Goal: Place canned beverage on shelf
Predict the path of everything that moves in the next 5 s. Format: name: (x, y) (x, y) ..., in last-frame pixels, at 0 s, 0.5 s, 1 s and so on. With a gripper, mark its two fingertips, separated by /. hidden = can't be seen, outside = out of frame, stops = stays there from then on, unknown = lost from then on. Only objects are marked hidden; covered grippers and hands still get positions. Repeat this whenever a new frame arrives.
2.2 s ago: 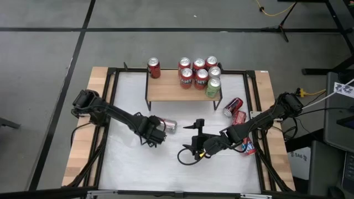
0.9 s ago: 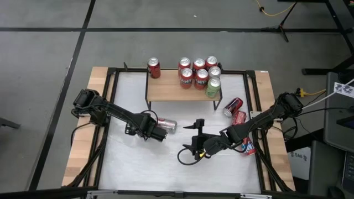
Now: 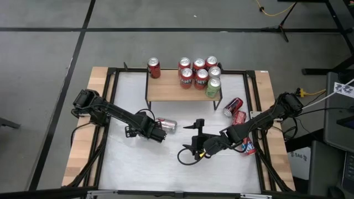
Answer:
robot's left gripper: (138, 131)/(152, 128) (139, 130)/(152, 129) (148, 130)/(156, 136) (161, 137)/(162, 149) (161, 144)/(156, 155) (161, 144)/(156, 154) (162, 142)/(156, 155) (162, 141)/(157, 155) (159, 141)/(160, 155) (160, 139)/(161, 154) (155, 141)/(160, 154)

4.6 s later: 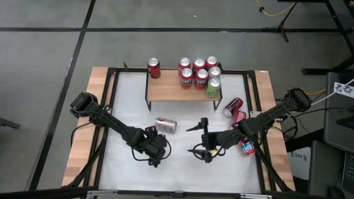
robot's left gripper: (159, 139)/(161, 154) (154, 141)/(159, 154) (156, 143)/(159, 153) (161, 129)/(161, 140) (166, 89)/(166, 100) (167, 74)/(166, 84) (169, 73)/(168, 83) (169, 73)/(169, 84) (170, 70)/(170, 82) (170, 69)/(170, 82) (169, 65)/(170, 79)

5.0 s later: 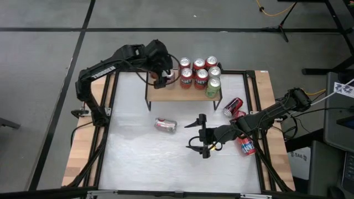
silver soda can: (169, 78) (169, 78) (169, 78) (169, 78) (169, 77) (169, 74) (169, 72) stops
robot's left gripper: (169, 65)/(170, 79) (173, 98)/(172, 109) (170, 112)/(170, 117) (170, 98)/(170, 100) (170, 89)/(170, 89) (170, 83)/(170, 83) (171, 78)/(171, 78) (172, 80)/(172, 80) (174, 78)/(174, 78) (153, 44)/(153, 44) (150, 49)/(150, 49)

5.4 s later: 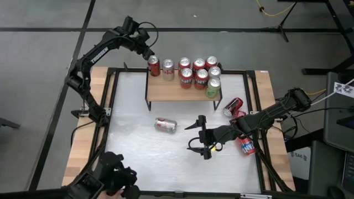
robot's left gripper: (155, 54)/(155, 54) (153, 61)/(153, 61) (152, 61)/(152, 61) (141, 63)/(141, 63) (142, 93)/(142, 93) (153, 107)/(153, 107) (157, 119)/(157, 119) (158, 120)/(158, 120) (158, 120)/(158, 120) (156, 119)/(156, 121) (148, 120)/(150, 125)
robot's right gripper: (187, 148)/(185, 130) (187, 148)/(185, 130) (187, 148)/(185, 130) (187, 148)/(185, 130) (184, 147)/(183, 129) (173, 138)/(176, 121) (170, 135)/(173, 120) (170, 127)/(177, 114) (171, 126)/(178, 114) (170, 129)/(177, 116) (170, 136)/(174, 123)

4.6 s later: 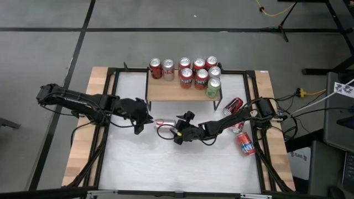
silver soda can: (165, 125) (163, 125) (162, 126) (161, 128) (163, 133) stops
robot's left gripper: (154, 119)/(154, 122) (149, 121)/(150, 126) (152, 123)/(152, 129) (152, 129)/(152, 135) (151, 135)/(150, 141) (150, 137)/(149, 143) (151, 137)/(150, 143) (151, 135)/(150, 143) (154, 131)/(153, 144) (155, 130)/(154, 143) (154, 127)/(153, 140)
robot's right gripper: (170, 130)/(177, 117) (170, 138)/(174, 124) (169, 139)/(173, 126) (164, 139)/(167, 125) (167, 133)/(172, 120) (167, 136)/(171, 123) stops

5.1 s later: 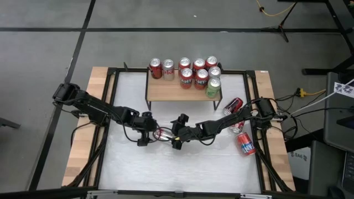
robot's left gripper: (155, 127)/(153, 140) (159, 127)/(156, 141) (155, 126)/(154, 139) (158, 127)/(157, 140) (158, 126)/(156, 139) (159, 126)/(156, 139) (160, 126)/(157, 140) (160, 128)/(158, 141) (164, 129)/(162, 141) stops

